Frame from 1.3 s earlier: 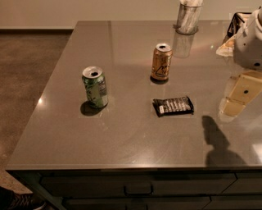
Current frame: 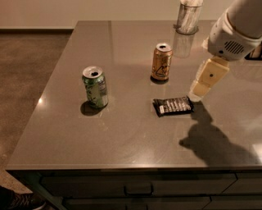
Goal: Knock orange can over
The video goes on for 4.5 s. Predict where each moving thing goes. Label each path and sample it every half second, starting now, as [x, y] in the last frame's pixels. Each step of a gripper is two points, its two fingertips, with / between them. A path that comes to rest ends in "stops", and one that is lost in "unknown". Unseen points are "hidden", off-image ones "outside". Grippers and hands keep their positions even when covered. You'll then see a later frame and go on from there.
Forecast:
orange soda can: [162, 62] [162, 62] [162, 62] [162, 62] [162, 62] [160, 62] [159, 58] [156, 56] [152, 59] [150, 60]
robot gripper: [194, 98]/[203, 45] [179, 87]/[189, 42] [166, 79]/[180, 36] [156, 73]/[174, 31] [150, 69]/[168, 34] [150, 64]/[159, 45] [148, 58]/[156, 45] [144, 58]/[155, 45] [141, 62]/[150, 48] [138, 65]/[145, 49]

